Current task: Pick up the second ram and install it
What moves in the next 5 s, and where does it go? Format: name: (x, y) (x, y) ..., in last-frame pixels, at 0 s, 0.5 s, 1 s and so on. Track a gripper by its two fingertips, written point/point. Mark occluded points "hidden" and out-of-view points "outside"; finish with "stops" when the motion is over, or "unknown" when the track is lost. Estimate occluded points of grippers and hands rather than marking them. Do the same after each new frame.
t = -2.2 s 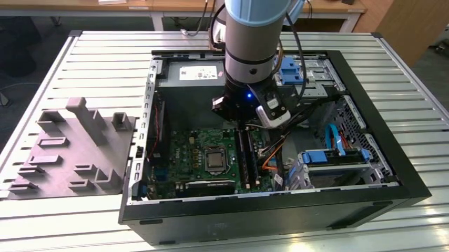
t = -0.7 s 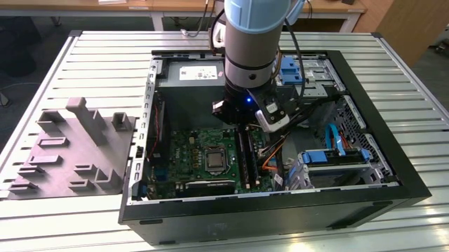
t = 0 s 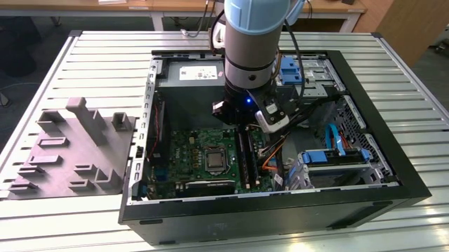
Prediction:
gripper: (242, 133)/(242, 133) (242, 134)/(242, 134) (242, 134)/(242, 134) (242, 133)/(242, 133) (243, 129)/(243, 129) (243, 128)/(243, 128) (244, 130)/(243, 130) (244, 135)/(244, 136) (245, 141)/(245, 141) (246, 148)/(246, 148) (247, 153)/(247, 153)

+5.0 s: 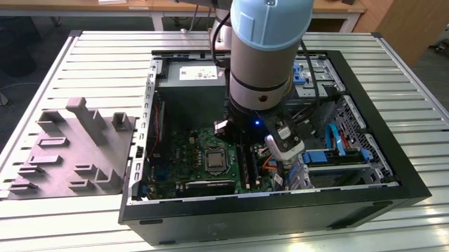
gripper: (247, 153)/(247, 153) (248, 156)/(248, 156) (248, 157)/(248, 157) (249, 162)/(248, 162) (249, 163)/(248, 163) (249, 164)/(248, 164) stops

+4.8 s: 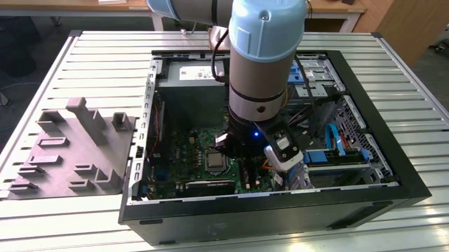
gripper: (248, 167)/(248, 167) (248, 167)/(247, 167) (248, 168)/(247, 168) (248, 166)/(248, 166) (249, 162)/(249, 162) (250, 160)/(249, 160) (249, 158)/(249, 158) (248, 153)/(248, 153) (248, 149)/(248, 149) stops

